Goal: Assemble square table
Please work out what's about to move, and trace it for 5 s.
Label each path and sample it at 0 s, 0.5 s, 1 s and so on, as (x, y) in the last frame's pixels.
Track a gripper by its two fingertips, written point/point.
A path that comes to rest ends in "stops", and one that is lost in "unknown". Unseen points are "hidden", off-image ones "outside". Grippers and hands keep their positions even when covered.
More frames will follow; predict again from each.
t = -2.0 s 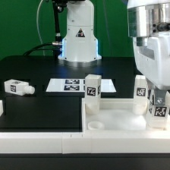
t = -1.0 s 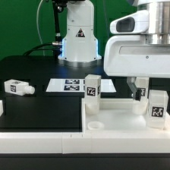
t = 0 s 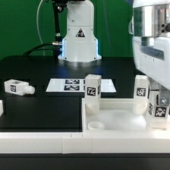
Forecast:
gripper: (155, 100)/(161, 104) (154, 100)/(162, 105) (143, 99)/outside (146, 100)/outside (153, 100)/(168, 103) (158, 99)/(163, 104) (156, 98)/(168, 106) (149, 99)/outside (147, 101)/outside (153, 101)/(168, 104) (158, 101)/(165, 105)

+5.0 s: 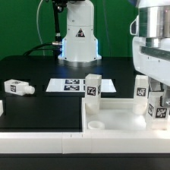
white table leg: (158, 111) (154, 111) (151, 110) stops
white square tabletop: (126, 119) (123, 118) (120, 118) stops
gripper: (158, 101)/(165, 105) (158, 101)/(159, 106) (157, 102)/(154, 106) (155, 78)/(151, 84) (155, 80)/(151, 87) (106, 66)/(109, 67) (92, 68)/(92, 68) (53, 70)/(45, 71) (33, 74)/(21, 76) (24, 75)/(11, 77) (24, 77)/(11, 81)

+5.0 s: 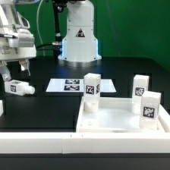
white table leg: (19, 87) (19, 87) (19, 87) (19, 87) (19, 87) (22, 87) (28, 86) (33, 87) (38, 88) (39, 89) (37, 94)
gripper: (24, 77)/(11, 81) (29, 81)/(16, 85) (29, 81)/(16, 86) (29, 83)/(14, 87) (30, 85)/(16, 90) (28, 86)/(23, 87) (30, 86)/(31, 86) (34, 88)/(41, 87) (38, 89)/(47, 86) (37, 90)/(47, 87) (32, 91)/(52, 86)

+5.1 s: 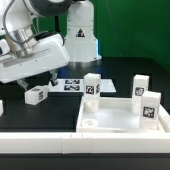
white table leg: (37, 95) (37, 95) (37, 95) (37, 95) (37, 95) (37, 95) (36, 91) (36, 85) (34, 80) (28, 82) (35, 77)
gripper: (31, 91)/(52, 86) (32, 83)/(53, 80) (39, 84)/(59, 81) (27, 81)/(49, 79) (23, 84)/(45, 83) (21, 93)/(42, 94) (23, 93)/(44, 96) (29, 94)/(37, 95) (21, 79)/(32, 79) (21, 81)/(33, 80) (22, 74)/(34, 73)

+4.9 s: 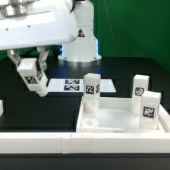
white table leg: (150, 110) (150, 110) (150, 110) (150, 110) (150, 110) (150, 110) (148, 109) stops
white table leg: (33, 77) (44, 79) (56, 82) (91, 91) (91, 95) (89, 100) (89, 103) (89, 104) (90, 105) (89, 104) (88, 104)
white table leg: (140, 93) (140, 93) (140, 93) (140, 93) (140, 93) (140, 93) (139, 92) (136, 91) stops
white square tabletop: (120, 118) (120, 118) (120, 118) (120, 118) (120, 118) (120, 118) (118, 116) (117, 116) stops
gripper: (24, 72)/(37, 71) (40, 72)/(54, 72) (51, 72)/(65, 73) (84, 83)/(98, 83) (86, 86)/(101, 87) (84, 90)/(99, 91) (83, 95)/(97, 96) (83, 96)/(97, 97) (85, 98)/(116, 97) (71, 99)/(103, 99) (80, 99)/(93, 100)

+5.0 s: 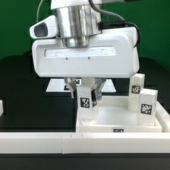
white table leg: (147, 108) (149, 105) (150, 104) (150, 104) (150, 104) (150, 104) (150, 105) (151, 108) stops
white table leg: (88, 104) (92, 105) (96, 106) (95, 106) (95, 106) (94, 106) (94, 107) (93, 109) stops
white table leg: (90, 90) (85, 90) (85, 90) (85, 90) (85, 90) (85, 90) (83, 91) (85, 92) stops
white table leg: (136, 91) (131, 90) (130, 89) (130, 89) (130, 89) (130, 89) (129, 90) (132, 92) stops
gripper: (80, 99)/(93, 100) (85, 100)/(93, 103) (88, 99)/(92, 105) (81, 100)/(106, 105) (76, 102)/(110, 103) (85, 102)/(101, 104) (88, 102)/(96, 106) (90, 103)/(90, 107) (84, 101)/(105, 107) (78, 103)/(112, 104) (87, 103)/(101, 104)

